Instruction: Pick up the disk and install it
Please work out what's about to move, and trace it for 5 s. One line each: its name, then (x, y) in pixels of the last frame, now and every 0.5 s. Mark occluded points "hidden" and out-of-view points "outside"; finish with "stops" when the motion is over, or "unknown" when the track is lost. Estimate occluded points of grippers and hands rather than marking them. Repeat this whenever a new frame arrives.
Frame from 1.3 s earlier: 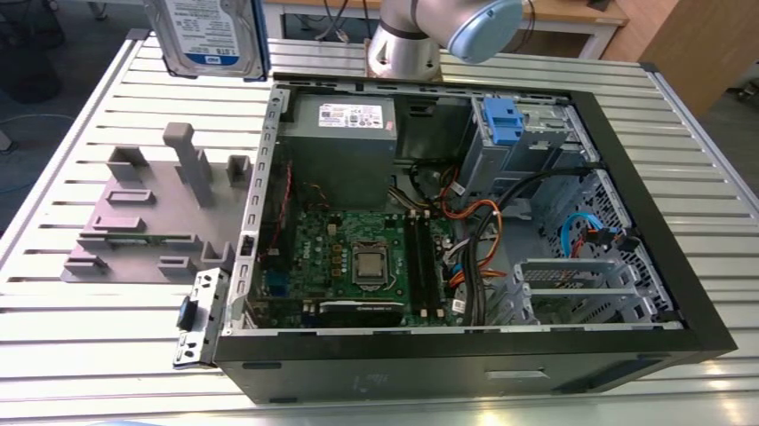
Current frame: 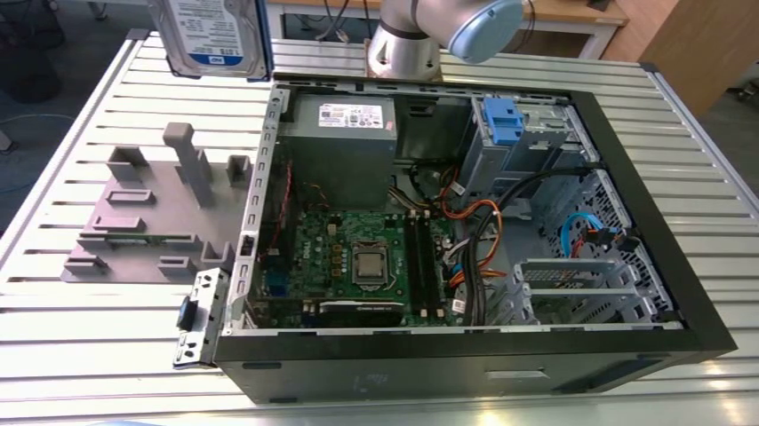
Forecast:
hard disk in blue caddy: (211, 33) (213, 33) (214, 33) (216, 33) (217, 33) (219, 33) (220, 33) (222, 33) stops

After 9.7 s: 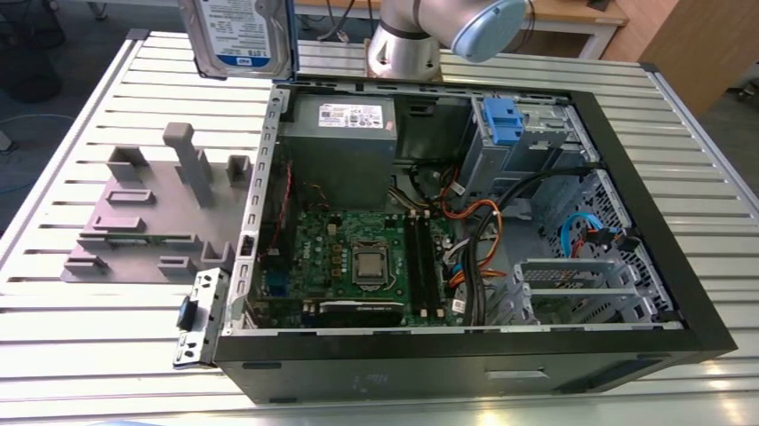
hard disk in blue caddy: (240, 33) (241, 33) (243, 34) (244, 34) (246, 34) (247, 34) (249, 34) (250, 34) stops

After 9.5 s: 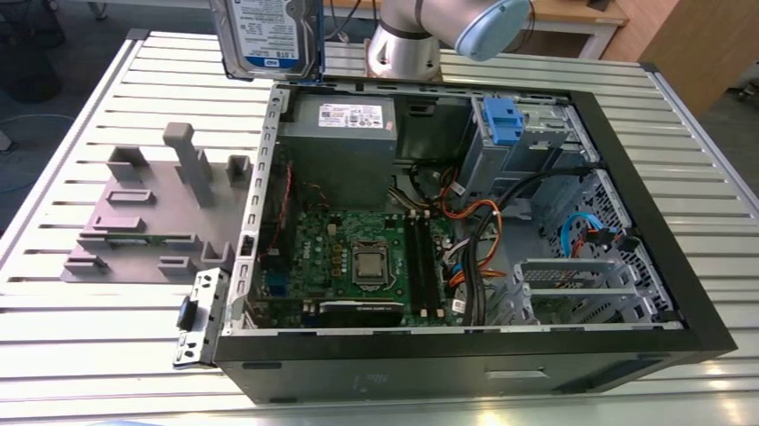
hard disk in blue caddy: (268, 34) (269, 34) (271, 34) (272, 34) (274, 35) (276, 35) (278, 35) stops

